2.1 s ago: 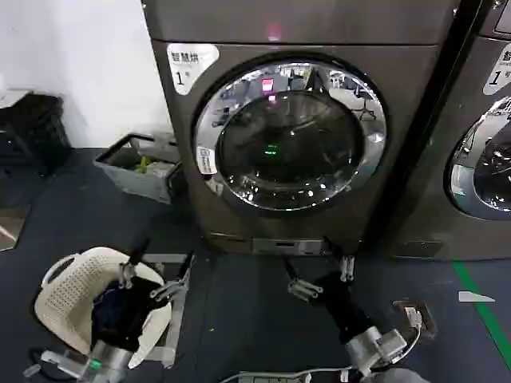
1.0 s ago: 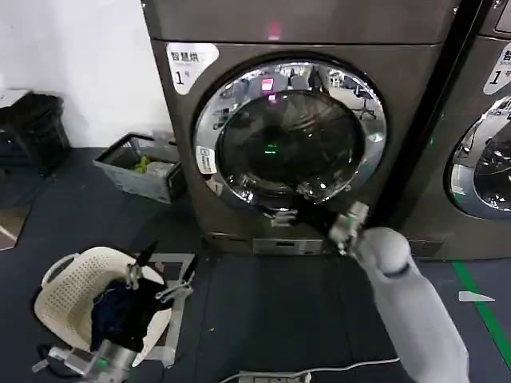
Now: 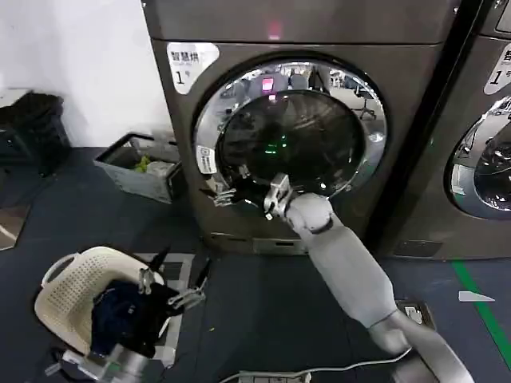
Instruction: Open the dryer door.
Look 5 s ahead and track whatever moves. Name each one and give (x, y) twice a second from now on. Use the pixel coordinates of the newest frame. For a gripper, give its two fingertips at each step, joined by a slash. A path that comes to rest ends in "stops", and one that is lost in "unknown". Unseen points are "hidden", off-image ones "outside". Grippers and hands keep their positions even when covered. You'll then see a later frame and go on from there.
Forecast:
round chrome-rimmed dryer door: (290, 136) (289, 140) (291, 149) (295, 160) (300, 169) (307, 178) (319, 186) (330, 194) (349, 205) (401, 224) (446, 230)
left gripper: (169, 246)/(210, 258) (170, 245)/(211, 258) (168, 239)/(208, 254) (166, 233)/(202, 250) (166, 219)/(199, 238) (168, 201)/(196, 220) (206, 201)/(232, 224) (244, 200)/(268, 228) (285, 204)/(309, 237) (341, 226)/(366, 266) (392, 238)/(418, 284)
right gripper: (199, 189)/(223, 163) (194, 207)/(219, 169) (206, 231)/(225, 187) (222, 256)/(232, 209) (243, 280)/(244, 229) (265, 302)/(260, 248) (323, 287)/(325, 238) (381, 272)/(390, 228) (428, 260)/(442, 220) outside outside

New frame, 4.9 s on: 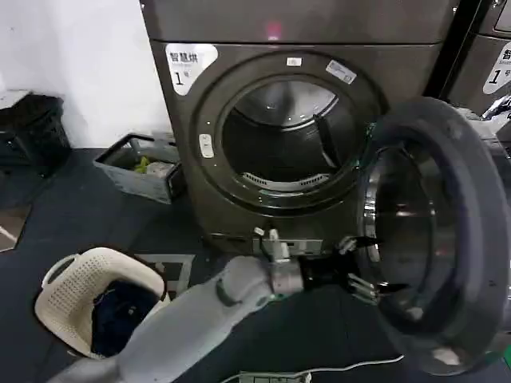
round chrome-rimmed dryer door: (441, 231) (465, 224) (476, 212) (478, 200) (477, 191) stops
left gripper: (383, 240)/(408, 286) (429, 228)/(456, 275) (443, 212)/(471, 258) (405, 201)/(429, 239) (390, 196)/(414, 231) (418, 195)/(445, 233) (358, 210)/(381, 249) (298, 225)/(316, 264) (233, 238)/(246, 277) (145, 237)/(153, 275) (85, 264)/(89, 304)

